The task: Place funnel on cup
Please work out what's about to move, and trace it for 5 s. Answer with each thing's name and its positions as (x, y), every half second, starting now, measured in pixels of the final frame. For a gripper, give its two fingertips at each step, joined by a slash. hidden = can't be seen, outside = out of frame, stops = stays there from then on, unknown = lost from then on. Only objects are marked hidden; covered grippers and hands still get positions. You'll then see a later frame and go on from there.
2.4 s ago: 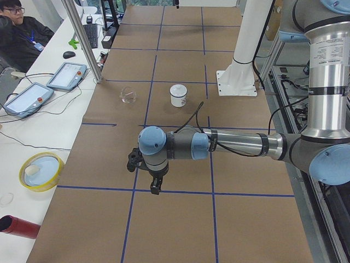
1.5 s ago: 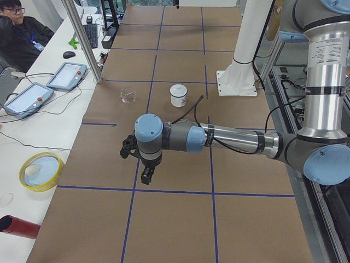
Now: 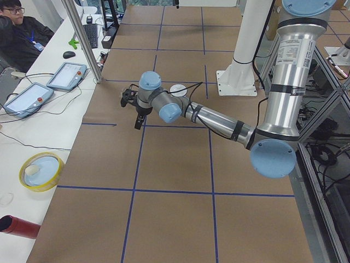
white round cup lid: (178, 90) (178, 90) (178, 90) (178, 90) (178, 90) (179, 90) (180, 92) (181, 103) (183, 118) stops
robot's left gripper: (139, 128)/(144, 114) (165, 102)/(165, 90) (176, 94)/(175, 83) (179, 93)/(179, 84) (179, 91)/(179, 86) (179, 86)/(179, 82) (178, 87)/(179, 83) (184, 110)/(185, 105) (185, 120)/(185, 115) (185, 119)/(185, 115) (185, 120)/(185, 112)

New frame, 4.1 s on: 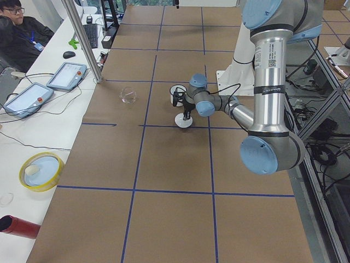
clear glass funnel: (128, 95) (128, 95) (128, 95) (128, 95) (128, 95) (128, 95) (127, 94) (124, 90) (123, 85) (139, 69) (153, 64)
robot's left gripper: (185, 120)/(185, 115) (185, 119)/(185, 115) (185, 120)/(185, 110) (174, 107)/(173, 94) (152, 93)/(145, 80) (134, 92)/(126, 81) (128, 96)/(120, 85) (122, 91)/(119, 88) (117, 79)/(117, 78) (132, 60)/(132, 60) (151, 53)/(150, 53)

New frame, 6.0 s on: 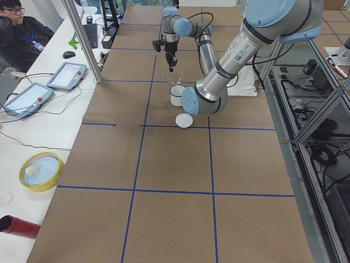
clear glass funnel: (175, 77) (176, 82) (176, 85) (177, 88) stops
robot's left gripper: (171, 72)/(171, 72) (173, 77)/(173, 77) (173, 83)/(172, 83) (175, 83)/(174, 82) (176, 83)/(176, 83) (177, 84)/(175, 81) (176, 83)/(175, 74) (162, 101)/(166, 89) (152, 145)/(160, 131) (165, 189)/(169, 169) (171, 197)/(176, 176)

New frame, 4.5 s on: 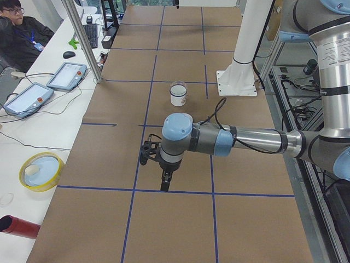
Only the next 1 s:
robot's left gripper: (164, 189)/(169, 169) (171, 197)/(176, 176) (172, 196)/(177, 176)

